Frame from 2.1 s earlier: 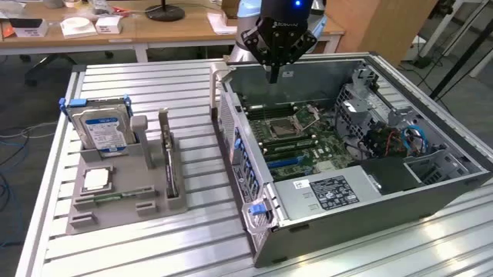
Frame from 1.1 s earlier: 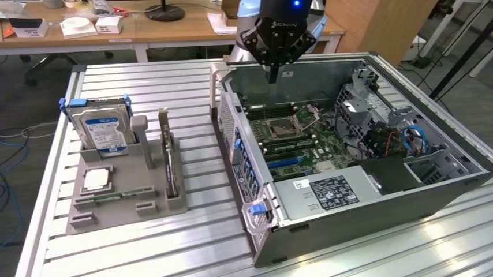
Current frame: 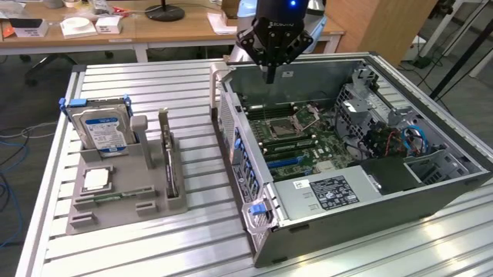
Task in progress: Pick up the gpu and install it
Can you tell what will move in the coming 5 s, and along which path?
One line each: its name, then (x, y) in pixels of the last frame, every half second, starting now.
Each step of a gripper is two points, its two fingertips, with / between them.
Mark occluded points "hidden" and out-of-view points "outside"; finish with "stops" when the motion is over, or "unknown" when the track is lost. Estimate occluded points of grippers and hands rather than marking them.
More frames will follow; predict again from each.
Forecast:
gripper: (268, 81)/(267, 81) (265, 81)/(265, 81) (263, 81)/(263, 81) (262, 81)/(262, 81) (262, 81)/(261, 81) (260, 82)/(260, 82) (259, 82)/(258, 82) (257, 82)/(257, 82) stops

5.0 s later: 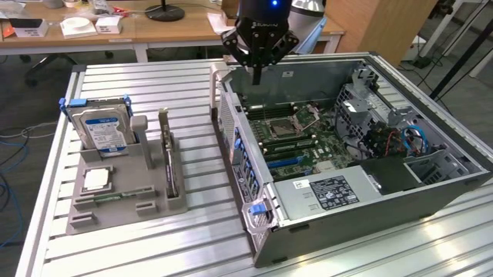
gripper: (254, 82)/(254, 82) (253, 82)/(253, 82) (252, 82)/(252, 82) (251, 82)/(250, 82) (249, 83)/(249, 83) (248, 83)/(247, 83) (246, 83)/(246, 83) (245, 83)/(244, 83) stops

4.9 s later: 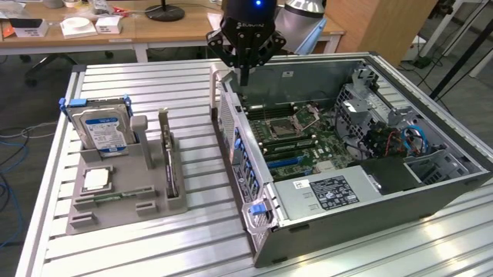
gripper: (242, 83)/(242, 83) (241, 83)/(241, 83) (240, 83)/(240, 83) (238, 84)/(238, 84) (237, 84)/(236, 84) (235, 84)/(235, 84) stops

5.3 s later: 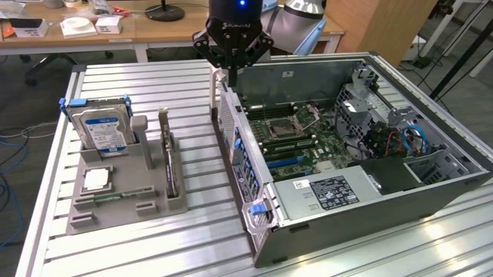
gripper: (231, 84)/(231, 84) (230, 84)/(229, 84) (228, 85)/(228, 85) (227, 85)/(227, 85) (225, 85)/(225, 85) (224, 85)/(224, 85) (223, 85)/(222, 85) (221, 85)/(221, 85) (220, 85)/(219, 85) stops

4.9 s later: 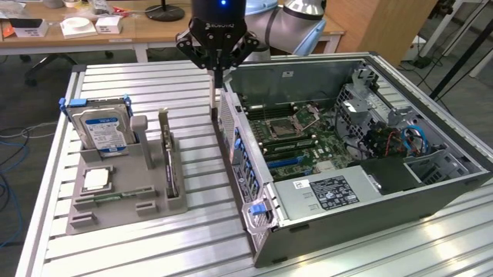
gripper: (217, 86)/(217, 86) (216, 86)/(216, 86) (214, 86)/(213, 86) (211, 86)/(211, 86) (208, 86)/(208, 86) (205, 87)/(205, 87) (202, 87)/(202, 87) (199, 87)/(199, 87) (196, 87)/(196, 88) (194, 88)/(193, 88) (191, 88)/(191, 88)

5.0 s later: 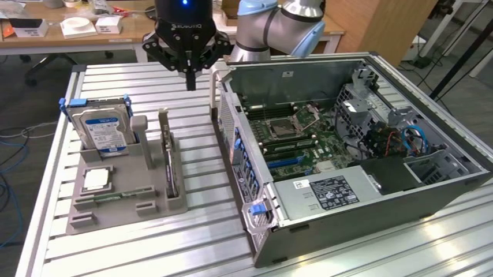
gripper: (191, 88)/(191, 88) (188, 88)/(188, 88) (186, 89)/(185, 89) (183, 89)/(182, 89) (179, 89)/(179, 89) (176, 89)/(175, 89) (172, 90)/(172, 90) (169, 90)/(169, 90) (166, 90)/(166, 90) (163, 91)/(163, 91) (160, 91)/(159, 91)

